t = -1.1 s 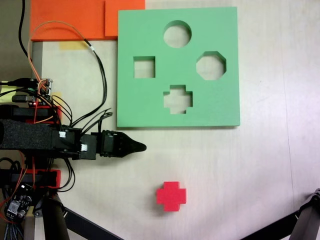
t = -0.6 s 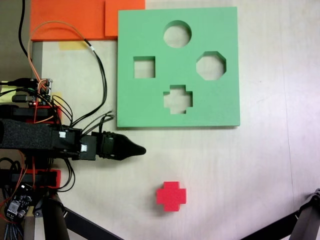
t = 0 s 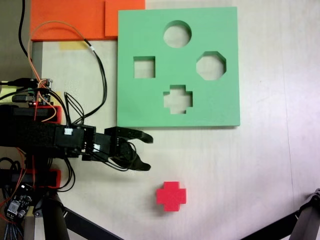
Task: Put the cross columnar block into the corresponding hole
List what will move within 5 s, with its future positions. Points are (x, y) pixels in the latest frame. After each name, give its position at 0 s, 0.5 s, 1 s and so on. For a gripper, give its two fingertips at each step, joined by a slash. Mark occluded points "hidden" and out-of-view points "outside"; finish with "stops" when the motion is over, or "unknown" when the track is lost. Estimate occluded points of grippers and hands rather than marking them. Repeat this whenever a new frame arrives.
red cross-shaped block: (171, 196) (171, 196) (171, 196) (171, 196) (171, 196) (171, 196) (171, 193) (170, 185) (173, 160) (173, 125) (173, 95)
gripper: (153, 167)/(154, 149) (144, 195)/(146, 178) (152, 220)/(153, 186) (168, 217)/(168, 184) (174, 217)/(173, 184) (171, 217)/(173, 185) (162, 212)/(170, 185) (162, 204)/(165, 177) (157, 195)/(158, 168) (169, 120)/(163, 94) (174, 108)/(167, 83)

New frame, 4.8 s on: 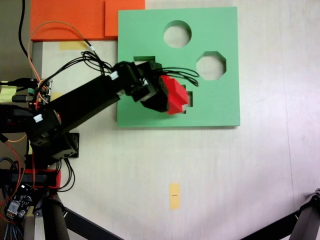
red cross-shaped block: (171, 95) (174, 95) (174, 96) (176, 95) (178, 94) (177, 96) stops
gripper: (172, 109)/(165, 84) (173, 109)/(169, 83) (172, 110)/(169, 84) (176, 108)/(173, 82) (177, 108)/(174, 82) (174, 109)/(171, 83) (174, 112)/(172, 87) (177, 115)/(174, 89) (172, 119)/(169, 89) (167, 120)/(147, 104) (164, 147)/(151, 145)

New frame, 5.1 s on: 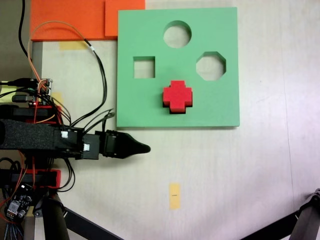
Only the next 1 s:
gripper: (156, 147)/(143, 146) (147, 146)/(134, 146) (146, 145)/(134, 145)

